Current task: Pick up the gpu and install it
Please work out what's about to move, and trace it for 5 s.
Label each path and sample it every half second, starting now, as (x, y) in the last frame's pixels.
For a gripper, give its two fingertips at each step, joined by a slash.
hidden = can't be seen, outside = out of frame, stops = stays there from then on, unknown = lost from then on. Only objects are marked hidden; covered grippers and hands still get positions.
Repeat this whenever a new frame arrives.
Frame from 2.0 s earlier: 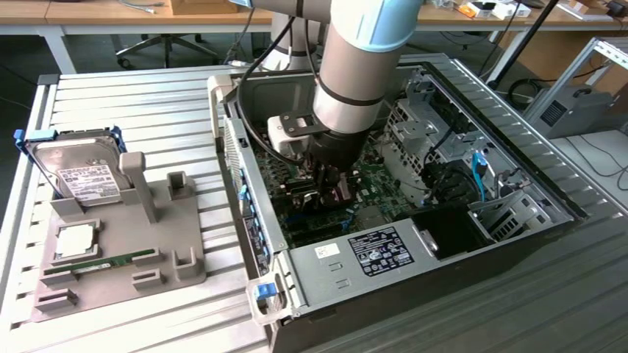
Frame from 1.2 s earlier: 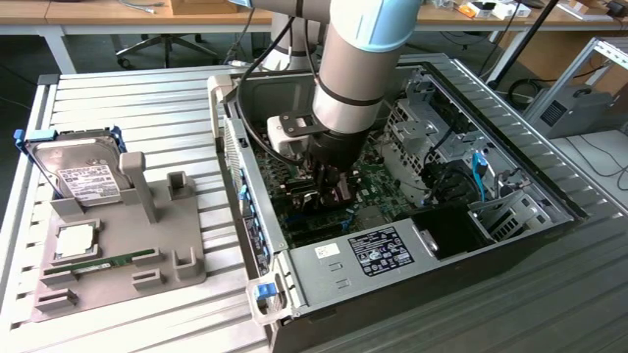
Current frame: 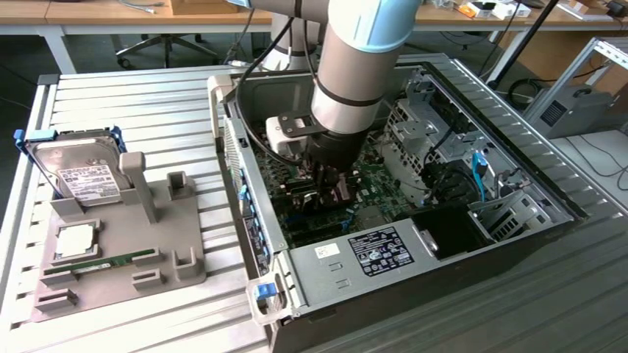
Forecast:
gripper: (315, 196)/(318, 204) (314, 196)/(318, 204) (314, 196)/(318, 204) (314, 196)/(317, 205) (313, 193)/(319, 206) (315, 188)/(320, 201) (317, 180)/(322, 193) (319, 169)/(325, 182) (322, 157)/(328, 170) stops

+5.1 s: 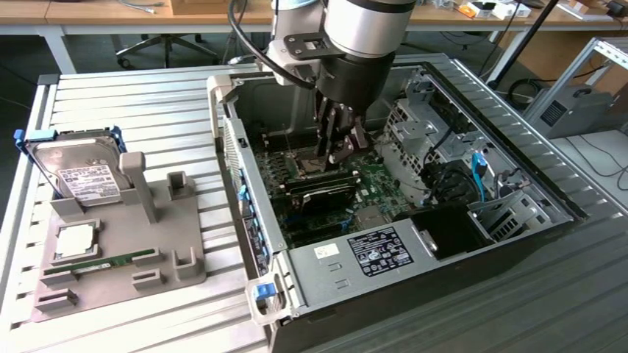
gripper: (323, 152)/(329, 166) (323, 152)/(329, 166) (326, 159)/(326, 159) (321, 167)/(321, 168) (320, 173)/(320, 173) (319, 177)/(319, 177) (318, 182)/(318, 182) (317, 182)/(317, 182) (313, 180)/(313, 180) stops

